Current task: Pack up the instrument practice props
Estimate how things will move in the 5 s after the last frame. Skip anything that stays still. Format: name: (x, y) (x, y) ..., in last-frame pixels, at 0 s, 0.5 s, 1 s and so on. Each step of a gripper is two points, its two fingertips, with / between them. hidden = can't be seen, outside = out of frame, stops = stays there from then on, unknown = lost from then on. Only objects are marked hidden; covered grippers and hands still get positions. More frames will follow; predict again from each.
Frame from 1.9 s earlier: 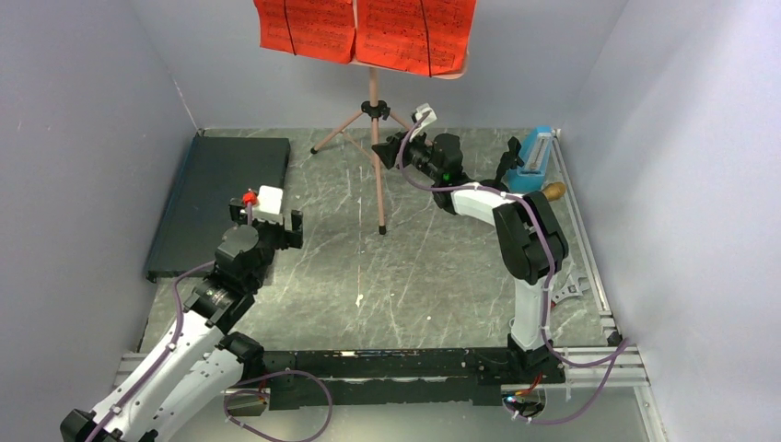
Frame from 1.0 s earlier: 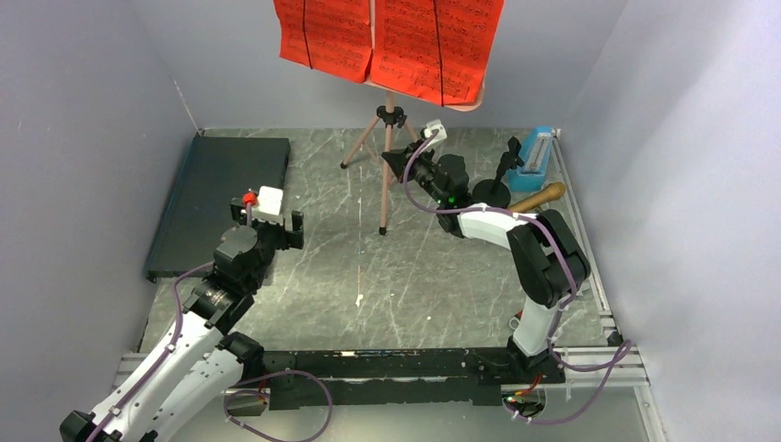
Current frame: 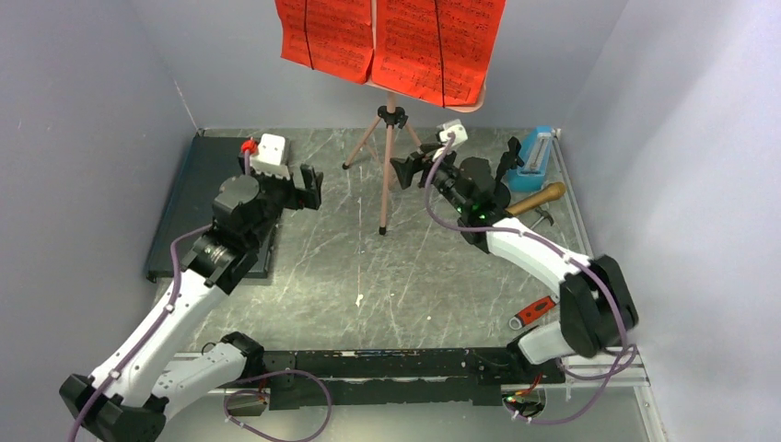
red music sheet: (436, 48) (436, 48) (436, 48) (436, 48) (436, 48) (436, 48) (439, 48) (455, 48) (488, 52) (539, 85) (515, 147)
robot's left gripper: (283, 165)/(321, 174) (325, 106)/(360, 120) (372, 62)/(401, 80) (416, 47)/(445, 65) (427, 48)/(449, 58) (437, 46)/(449, 52) (439, 45)/(448, 50) (448, 49)/(448, 49) (448, 50)/(448, 50) (447, 49)/(447, 49) (432, 54)/(452, 66)
robot's right gripper: (393, 158)/(420, 146) (441, 158)/(477, 146) (488, 96)/(525, 94) (474, 86)/(495, 88) (471, 84)/(483, 86) (469, 86)/(474, 87) (470, 83)/(472, 83) (471, 84)/(471, 84) (513, 88)/(513, 88) (527, 146)/(527, 146) (499, 198)/(499, 198)

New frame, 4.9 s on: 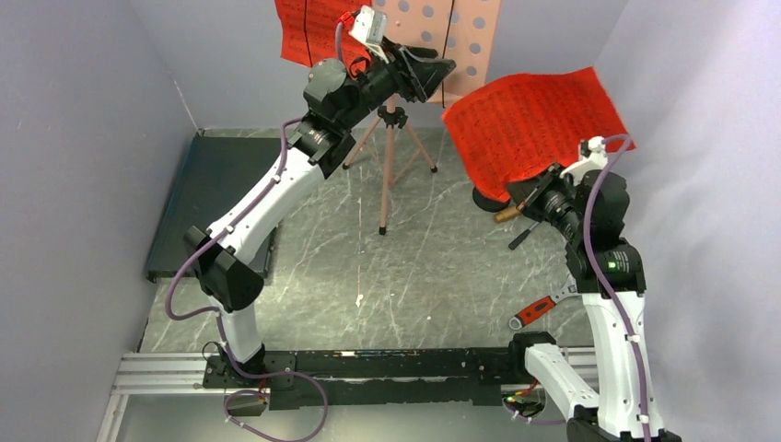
red music sheet: (537, 129) (444, 204) (445, 222) (447, 240) (449, 246) (458, 244) (465, 248) stops
robot's left gripper: (437, 52)/(454, 62) (411, 49)/(435, 66) (365, 58)/(396, 79) (321, 83)/(359, 100) (316, 144)/(350, 158) (323, 182)/(354, 195) (289, 196)/(321, 203) (278, 194)/(311, 202) stops
robot's right gripper: (509, 184)/(509, 184) (472, 238)/(472, 238) (483, 265)/(483, 265) (485, 260)/(485, 260) (481, 273)/(481, 273) (479, 242)/(501, 255) (451, 242)/(484, 229) (443, 251)/(469, 228) (441, 256)/(460, 237) (450, 253)/(468, 237) (473, 238)/(501, 242)

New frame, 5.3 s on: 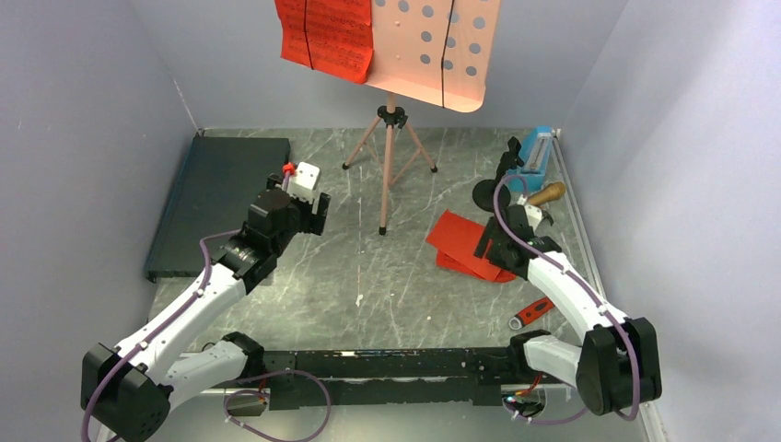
red music sheet: (471, 248) (471, 247) (474, 241) (483, 227) (483, 229) (483, 232) (480, 240) (477, 247) (475, 256) (480, 275) (483, 282)
robot's left gripper: (293, 195)/(324, 206) (311, 201)/(339, 216) (312, 202)/(340, 218) (313, 203)/(341, 218) (312, 203)/(340, 218) (311, 203)/(339, 218) (310, 202)/(338, 217) stops
robot's right gripper: (481, 252)/(508, 264) (473, 262)/(496, 276) (469, 234)/(484, 247) (487, 185)/(505, 201) (447, 225)/(470, 231) (432, 258)/(457, 259) (444, 303)/(472, 306) (442, 247)/(469, 252) (443, 251)/(469, 256) (449, 276)/(476, 283) (449, 257)/(479, 265)

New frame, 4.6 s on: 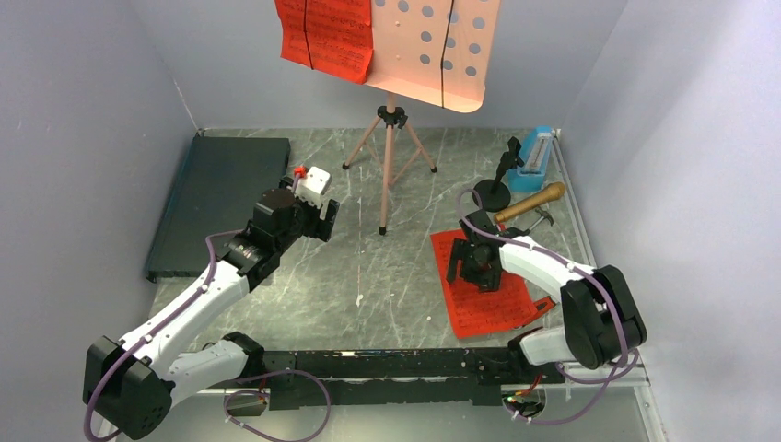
red music sheet: (326, 38) (326, 38) (326, 38) (326, 38) (326, 38) (326, 38) (327, 38) (329, 38) (330, 38) (331, 39) (346, 40)
robot's left gripper: (306, 199)/(335, 214) (306, 199)/(335, 213) (300, 162)/(333, 173) (284, 83)/(319, 90) (285, 34)/(315, 42) (295, 19)/(319, 26) (306, 19)/(312, 21) (310, 19)/(310, 19) (308, 13)/(315, 15) (311, 13)/(311, 13) (309, 12)/(309, 12)
robot's right gripper: (451, 282)/(479, 289) (444, 230)/(478, 237) (430, 174)/(463, 165) (382, 112)/(416, 94) (361, 61)/(386, 57) (353, 56)/(376, 57) (352, 58)/(368, 59) (361, 57)/(361, 57) (361, 58)/(361, 58) (363, 60)/(363, 60) (376, 64)/(376, 64)

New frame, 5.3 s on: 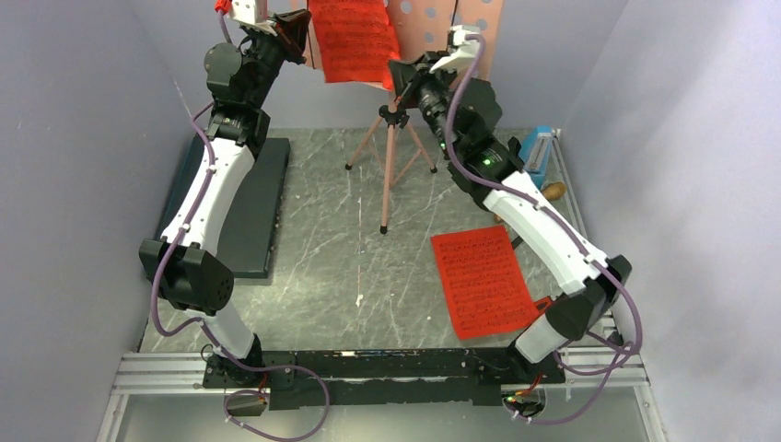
red music sheet: (355, 40) (389, 61) (404, 134) (420, 207) (431, 253) (448, 262) (465, 272) (478, 280) stops
robot's left gripper: (308, 12)/(308, 12) (307, 11)/(310, 12) (298, 9)/(324, 17) (278, 11)/(314, 24) (249, 66)/(288, 78) (253, 152)/(288, 155) (254, 177)/(287, 178) (255, 175)/(289, 177) (279, 177)/(310, 183) (313, 162)/(338, 170) (357, 133)/(378, 144)
robot's right gripper: (392, 61)/(392, 61) (421, 95)/(421, 95) (424, 179)/(424, 179) (418, 233)/(418, 233) (423, 239)/(423, 239) (470, 257)/(470, 257) (510, 283)/(510, 283) (506, 269)/(528, 271) (470, 212)/(500, 214) (430, 148)/(447, 151) (410, 117)/(416, 119)

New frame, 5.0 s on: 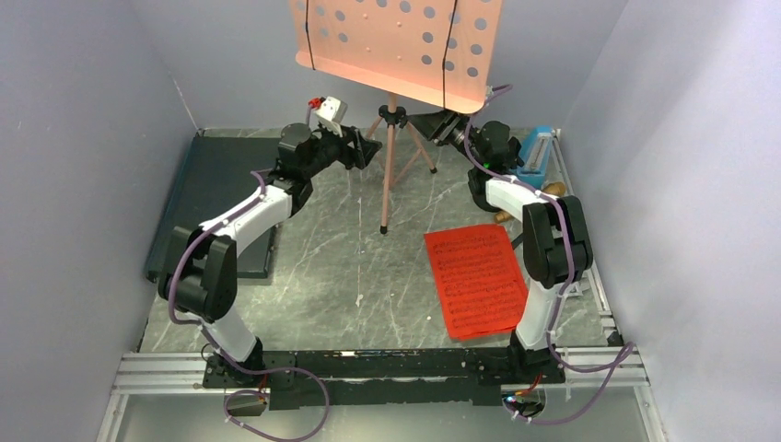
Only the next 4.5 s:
robot's left gripper: (361, 133)/(381, 144) (376, 133)/(394, 144) (380, 142)/(395, 151) (380, 145)/(395, 153) (379, 150)/(394, 158) (374, 142)/(390, 151) (368, 149)/(384, 158) (367, 151)/(383, 160) (367, 150)/(383, 159) (368, 143)/(385, 153)
robot's right gripper: (409, 117)/(414, 118) (404, 119)/(406, 119) (404, 122)/(406, 121) (404, 124)/(407, 121) (406, 132)/(413, 120) (400, 140)/(409, 125) (396, 134)/(404, 120) (395, 135)/(400, 124) (399, 145)/(403, 136) (400, 136)/(410, 124)

